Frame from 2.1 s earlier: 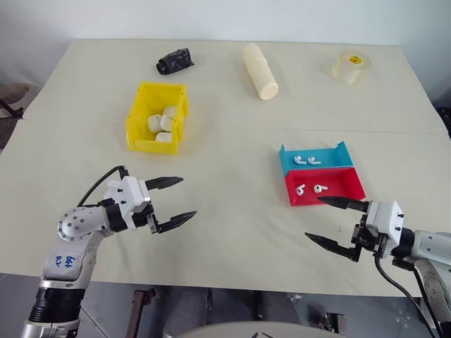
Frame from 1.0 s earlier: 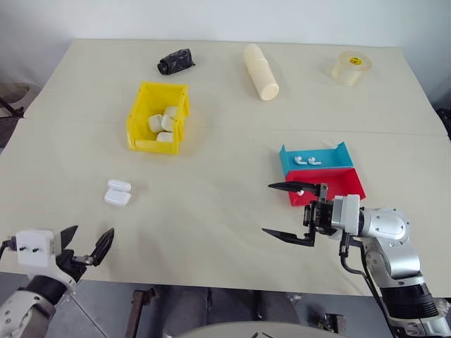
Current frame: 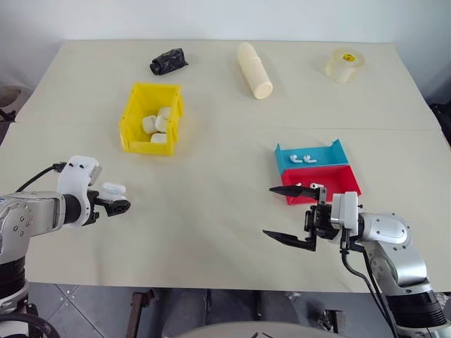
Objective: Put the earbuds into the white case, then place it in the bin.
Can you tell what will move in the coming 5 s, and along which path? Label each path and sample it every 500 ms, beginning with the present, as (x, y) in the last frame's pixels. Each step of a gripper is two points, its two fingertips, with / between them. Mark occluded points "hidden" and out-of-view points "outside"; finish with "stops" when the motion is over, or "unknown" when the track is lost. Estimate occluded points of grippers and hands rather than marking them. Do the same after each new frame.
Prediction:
white earbud case: (116, 194) (118, 194) (140, 194) (203, 196) (260, 210) (260, 214) stops
white earbud: (320, 188) (320, 188) (320, 188) (320, 188) (320, 188) (320, 187) (318, 183) (315, 180) stops
white earbud: (311, 160) (311, 160) (311, 160) (311, 160) (311, 160) (311, 159) (311, 156) (311, 152) stops
white earbud: (300, 189) (300, 189) (300, 189) (300, 189) (300, 189) (299, 188) (299, 184) (297, 179) stops
white earbud: (298, 160) (298, 160) (298, 160) (298, 160) (298, 160) (298, 159) (298, 155) (297, 151) stops
red tray: (323, 185) (323, 185) (323, 185) (323, 185) (323, 185) (323, 184) (322, 180) (321, 176) stops
blue tray: (314, 157) (314, 157) (314, 157) (314, 157) (314, 157) (314, 156) (313, 153) (313, 149) stops
left gripper: (103, 196)/(130, 204) (109, 195)/(135, 202) (131, 195)/(153, 204) (199, 183)/(212, 212) (258, 193)/(269, 228) (258, 198)/(270, 233) stops
right gripper: (269, 189)/(263, 231) (270, 189)/(262, 229) (279, 189)/(270, 228) (326, 195)/(313, 230) (374, 200)/(359, 234) (339, 177)/(328, 209) (331, 176)/(321, 200) (323, 173)/(314, 193) (319, 172)/(313, 189) (315, 171)/(312, 187) (311, 172)/(305, 187)

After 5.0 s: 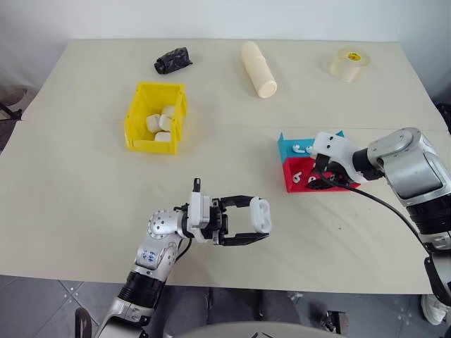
white earbud case: (260, 215) (260, 215) (259, 213) (258, 209) (257, 197) (252, 180) (257, 171) (260, 165) (261, 166) (258, 174) (243, 189)
white earbud: (314, 180) hidden hidden (307, 181) (293, 170) (278, 150) (270, 149) (266, 149) (268, 151) hidden (247, 182)
left gripper: (259, 198)/(269, 234) (259, 198)/(269, 234) (257, 195)/(268, 231) (256, 192)/(267, 228) (255, 182)/(266, 217) (252, 169)/(262, 200) (256, 162)/(267, 192) (259, 159)/(271, 187) (261, 160)/(273, 187) (257, 166)/(269, 196) (241, 177)/(252, 209)
right gripper: (311, 172)/(305, 187) (309, 176)/(307, 183) (308, 176)/(306, 184) (305, 175)/(303, 185) (291, 162)/(289, 172) (279, 137)/(273, 147) (271, 136)/(264, 146) (267, 137)/(259, 147) (270, 138)/(261, 151) (284, 137)/(267, 164) (326, 151)/(305, 185)

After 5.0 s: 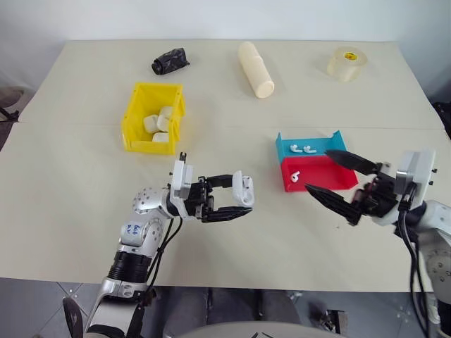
white earbud case: (243, 189) (244, 191) (247, 189) (251, 188) stops
white earbud: (307, 149) (307, 150) (306, 150) (305, 151) (306, 155) (307, 159) (307, 159) (308, 161) (308, 162) hidden hidden
white earbud: (295, 177) (294, 177) (293, 178) (292, 179) (289, 183) stops
white earbud: (297, 149) (296, 150) (294, 150) (292, 151) (294, 155) (295, 158) stops
red tray: (318, 173) (317, 174) (316, 175) (316, 175) (314, 182) (313, 186) stops
blue tray: (311, 146) (310, 147) (309, 148) (309, 149) (311, 154) (313, 158) stops
left gripper: (241, 177)/(252, 209) (241, 178)/(254, 209) (244, 177)/(259, 207) (247, 176)/(264, 205) stops
right gripper: (326, 151)/(305, 185) (340, 155)/(318, 181) (329, 144)/(312, 166) (319, 134)/(307, 151) (312, 141)/(303, 158) (306, 147)/(302, 163) (306, 150)/(302, 164) (305, 156)/(303, 165) (314, 158)/(311, 166) (313, 158)/(310, 167) (303, 157)/(301, 165)

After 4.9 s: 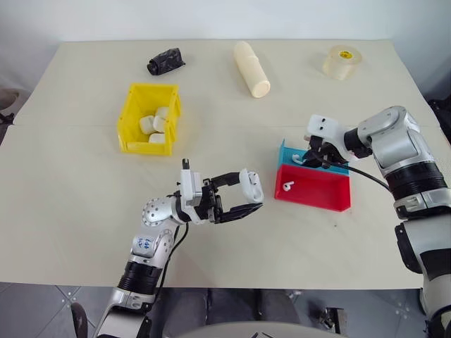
white earbud case: (251, 186) (251, 186) (251, 186) (251, 186) (251, 186) (251, 186) (249, 184) (249, 176) (254, 161) (257, 158) (256, 157)
white earbud: (253, 178) (253, 178) (253, 178) (253, 178) (253, 178) (253, 178) (251, 177) (251, 169) (257, 154) (260, 151) (258, 150)
white earbud: hidden hidden (309, 163) (308, 162) (306, 162) (306, 161) (308, 158) (302, 151) (279, 148) (268, 155) (264, 163)
left gripper: (247, 174)/(263, 204) (247, 174)/(263, 204) (247, 174)/(263, 204) (247, 174)/(263, 204) (247, 174)/(263, 204) (247, 174)/(263, 204) (245, 173)/(261, 202) (245, 165)/(261, 194) (250, 152)/(267, 178) stops
right gripper: (303, 157)/(301, 165) (303, 157)/(301, 165) (309, 158)/(307, 166) (309, 158)/(307, 166) (306, 157)/(304, 166) (305, 156)/(302, 165) (307, 153)/(304, 162) (303, 146)/(299, 154) (285, 143)/(275, 148) (273, 150)/(263, 156) (268, 156)/(260, 167)

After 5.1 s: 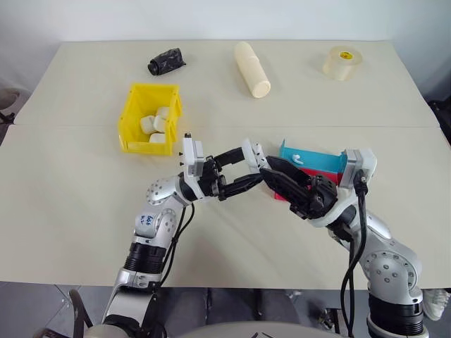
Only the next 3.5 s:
white earbud case: (255, 157) (252, 187) (245, 192) (236, 188) (228, 185) (147, 129) (147, 109) (153, 136)
white earbud: (257, 150) (256, 181) hidden hidden hidden hidden hidden hidden
white earbud: (263, 164) (257, 195) hidden hidden hidden hidden hidden hidden
left gripper: (251, 149)/(266, 175) (249, 172)/(261, 207) (243, 176)/(253, 210) (233, 174)/(244, 205) (224, 173)/(235, 199) (136, 129)/(163, 132) (133, 108)/(159, 112) (135, 128)/(162, 148)
right gripper: (267, 157)/(259, 169) (295, 173)/(283, 201) (301, 176)/(295, 198) (300, 179)/(296, 191) (299, 182)/(297, 185) (301, 173)/(284, 205) (299, 167)/(281, 203) (303, 166)/(285, 202)

